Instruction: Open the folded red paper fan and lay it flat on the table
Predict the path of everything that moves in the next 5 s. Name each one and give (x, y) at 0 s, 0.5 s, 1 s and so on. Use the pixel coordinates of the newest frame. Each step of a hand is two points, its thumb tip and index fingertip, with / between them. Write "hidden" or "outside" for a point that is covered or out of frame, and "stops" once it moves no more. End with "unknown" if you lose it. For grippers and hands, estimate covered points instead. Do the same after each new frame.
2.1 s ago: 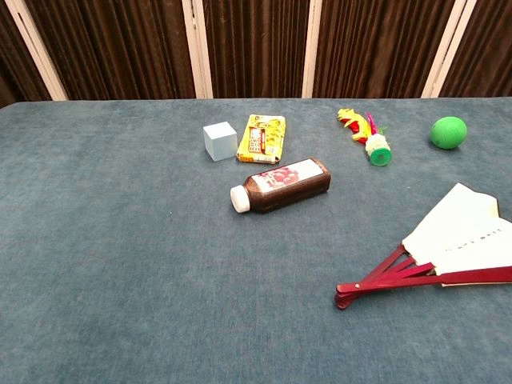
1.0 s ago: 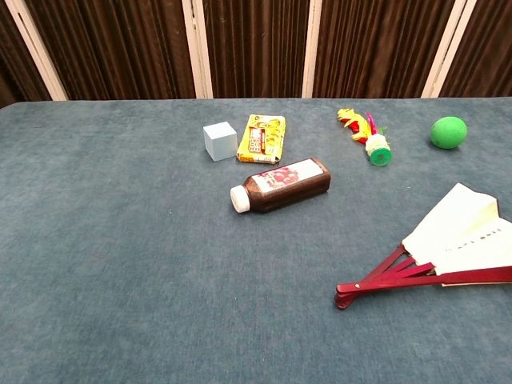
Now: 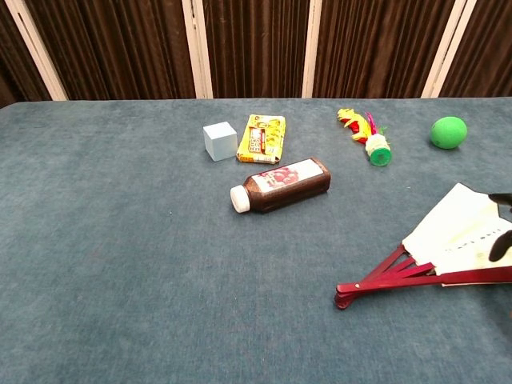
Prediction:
red and white paper folding fan: (454, 246) (454, 246) (454, 246) (454, 246) (454, 246) (454, 243) (454, 236) (438, 195) (440, 161) (406, 106) (314, 54)
right robot hand: (510, 315)/(492, 258) (502, 305)/(486, 258) (490, 297)/(489, 266) (479, 286)/(478, 258) (475, 283)/(480, 264) (480, 277)/(489, 261) (490, 253)/(500, 236) (472, 188)/(493, 175) (452, 140)/(472, 122) (402, 81)/(426, 58) (322, 9)/(346, 0)

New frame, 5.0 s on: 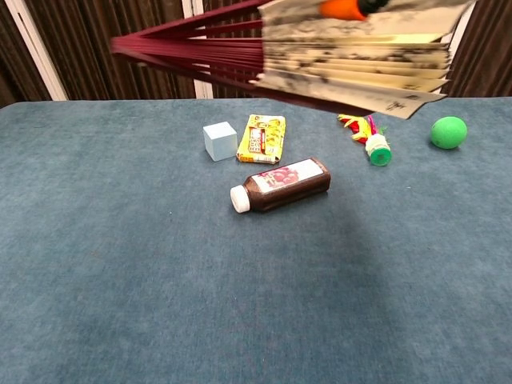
red and white paper folding fan: (314, 54) (206, 62) (148, 77) (132, 82) (131, 82) (139, 79) (147, 60) (170, 53) (194, 46) (210, 56) (222, 77)
left robot hand: outside outside outside (27, 190)/(44, 76) (93, 196)/(97, 96) (128, 167)/(124, 124) (118, 135)/(110, 110) (68, 106)/(56, 81) (42, 86)/(41, 70) (44, 87)/(45, 73) (40, 94)/(42, 79)
right robot hand: (322, 9)/(346, 0) (220, 18)/(246, 0) (136, 35)/(167, 1) (97, 43)/(132, 4) (95, 43)/(130, 3) (110, 36)/(144, 1) (158, 12)/(190, 0) (242, 1)/(267, 0) (308, 6)/(334, 3) (329, 36)/(363, 20) (344, 65)/(376, 52)

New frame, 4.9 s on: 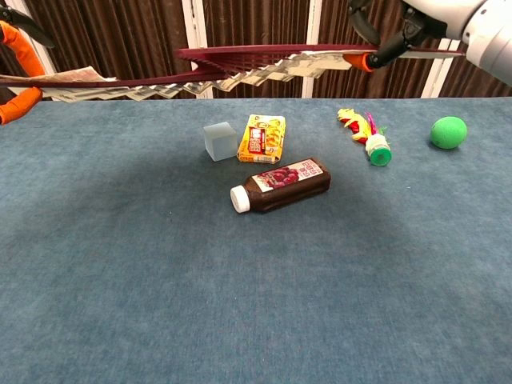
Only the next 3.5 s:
red and white paper folding fan: (222, 71) (220, 98) (218, 114) (192, 134) (196, 151) (228, 176) stops
left robot hand: (39, 91)/(41, 76) (44, 103)/(46, 90) (53, 108)/(58, 95) (60, 112)/(64, 102) (58, 145)/(82, 59) (0, 152)/(6, 74) outside outside
right robot hand: (344, 57)/(377, 43) (346, 96)/(372, 85) (350, 129)/(310, 50) (439, 106)/(377, 48) (456, 76)/(406, 5) (458, 58)/(424, 0) (464, 58)/(456, 0) outside

